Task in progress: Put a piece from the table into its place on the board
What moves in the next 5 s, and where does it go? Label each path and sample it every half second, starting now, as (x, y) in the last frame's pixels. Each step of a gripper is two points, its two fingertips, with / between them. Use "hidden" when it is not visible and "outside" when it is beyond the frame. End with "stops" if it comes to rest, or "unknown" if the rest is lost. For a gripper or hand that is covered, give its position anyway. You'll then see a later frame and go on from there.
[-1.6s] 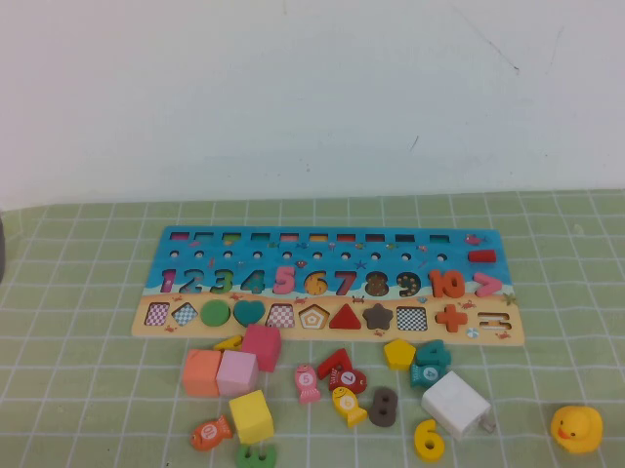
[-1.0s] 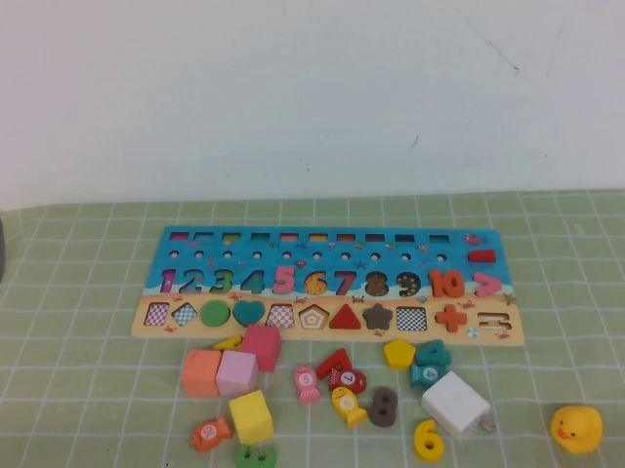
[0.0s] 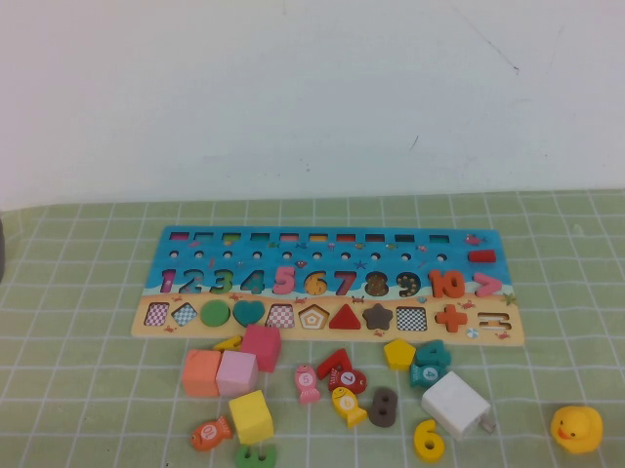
yellow number 6 piece: (429, 441) (429, 441) (429, 441) (429, 441) (429, 441) (429, 441) (429, 441) (429, 441) (405, 414) (361, 365) (318, 317)
robot's right gripper: outside outside outside outside (615, 435)/(615, 435) (475, 435)/(475, 435) (393, 457)/(430, 445) (409, 441)/(446, 429) (413, 450)/(444, 440) (381, 390)/(407, 379) (309, 323)/(332, 312)

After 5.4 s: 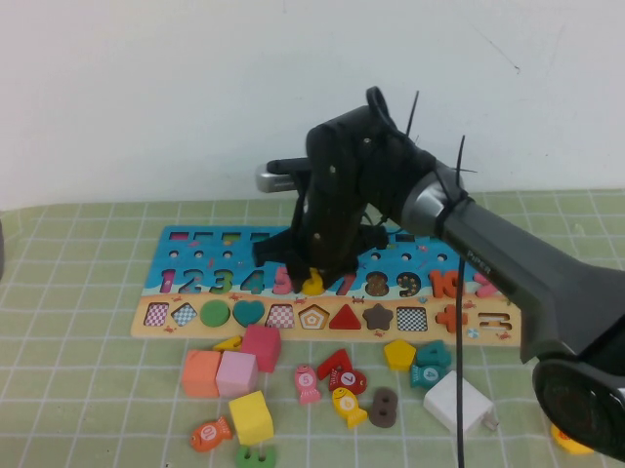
robot's right gripper: (296, 287)/(319, 283) (308, 282)/(330, 278) (302, 282)/(324, 278) (302, 287)/(324, 283) (301, 283)/(328, 279) (298, 278)/(329, 274) (301, 249)/(302, 249) (299, 268)/(299, 268) (326, 178)/(326, 178) (293, 45)/(293, 45) outside

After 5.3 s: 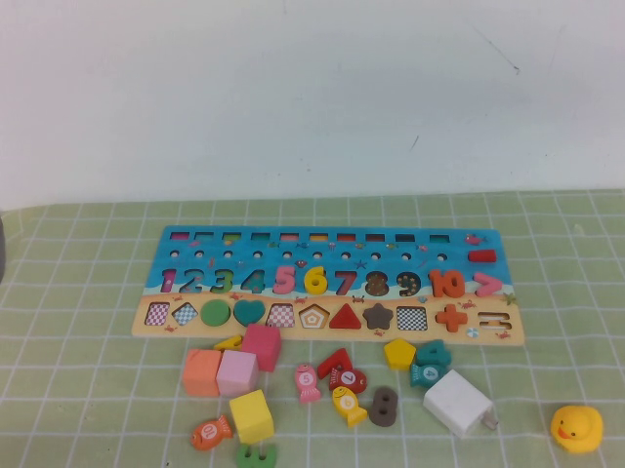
robot's right gripper: outside (532, 139)/(532, 139) outside outside outside outside outside outside outside outside outside

